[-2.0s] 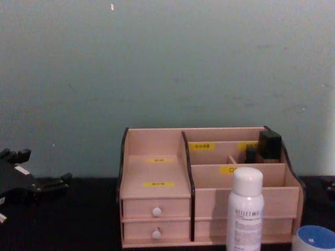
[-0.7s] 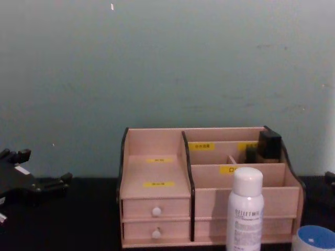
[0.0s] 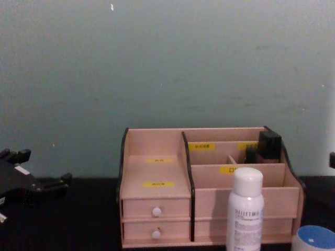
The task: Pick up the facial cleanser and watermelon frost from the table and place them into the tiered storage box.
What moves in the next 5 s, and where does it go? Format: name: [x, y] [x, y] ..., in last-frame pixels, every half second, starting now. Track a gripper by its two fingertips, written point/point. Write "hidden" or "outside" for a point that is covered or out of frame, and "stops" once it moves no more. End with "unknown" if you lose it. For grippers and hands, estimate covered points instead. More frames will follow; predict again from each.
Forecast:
robot's right gripper: outside [301, 175]/[334, 151] [277, 216]/[305, 189] [263, 230]/[292, 203] [252, 228]/[280, 203] [242, 227]/[269, 203] [236, 225]/[264, 204] [231, 223]/[259, 202] [230, 225]/[257, 204] [230, 225]/[258, 205] [233, 222]/[254, 206]

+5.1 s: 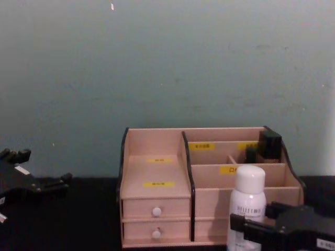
white spray bottle: [247, 217] [247, 217] [248, 209] [254, 174] [256, 133] [247, 118] [238, 114] [231, 113] [226, 117] [222, 120] [220, 127]
robot's right gripper: [234, 221]/[253, 207] [235, 220]/[252, 208] [235, 219]/[252, 206] [242, 178]/[259, 167] [250, 121]/[268, 115] [238, 112]/[256, 107] [227, 111]/[245, 107] [222, 110]/[240, 106] [216, 113]/[234, 109] [212, 118]/[230, 114] [210, 126]/[227, 121]

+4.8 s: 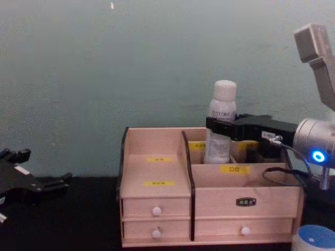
white spray bottle: [221, 123] [218, 133] [217, 140] [218, 141] [218, 143] [218, 145] stops
robot's right gripper: [211, 121]/[228, 117] [208, 132]/[226, 127] [207, 139]/[224, 133] [207, 140]/[224, 134] [207, 140]/[225, 135] [203, 142]/[229, 134] [202, 143]/[231, 133] [206, 133]/[236, 123] [229, 125]/[260, 112] [270, 153]/[299, 135] [295, 198]/[322, 173]

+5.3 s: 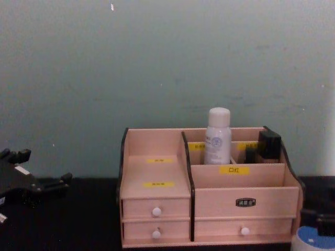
robot's right gripper: [305, 215]/[332, 191] [316, 236]/outside [316, 239]/outside [312, 240]/outside [312, 246]/outside outside outside outside outside outside outside/[332, 237]

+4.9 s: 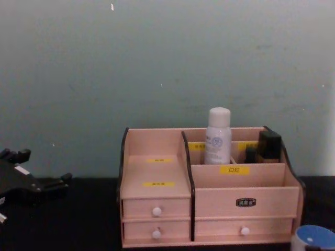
clear jar with blue lid: [314, 250] [314, 250] [314, 250] [313, 246] [301, 238] [274, 227] [240, 208] [208, 187] [186, 175] [170, 169] [162, 166]
robot's right gripper: outside/[333, 236] outside/[332, 237] outside/[332, 237] [312, 246]/[332, 230] [303, 236]/[321, 221] [273, 225]/[289, 208] [235, 203]/[253, 186] [204, 184]/[223, 169] [180, 169]/[199, 155] [162, 163]/[182, 150] [157, 158]/[177, 148]

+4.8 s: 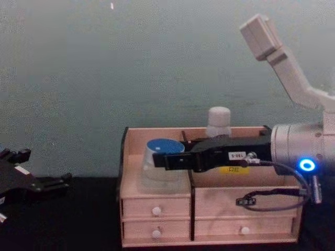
clear jar with blue lid: [163, 166] [160, 165] [157, 165] [154, 164] [155, 165] [155, 166] [155, 166] [158, 164] [155, 164] stops
robot's right gripper: [158, 159]/[178, 148] [155, 156]/[175, 147] [152, 156]/[172, 148] [149, 157]/[169, 149] [150, 159]/[170, 152] [150, 158]/[170, 152] [149, 159]/[170, 152] [146, 160]/[175, 151] [146, 160]/[175, 151] [144, 146]/[173, 137] [172, 130]/[200, 121]

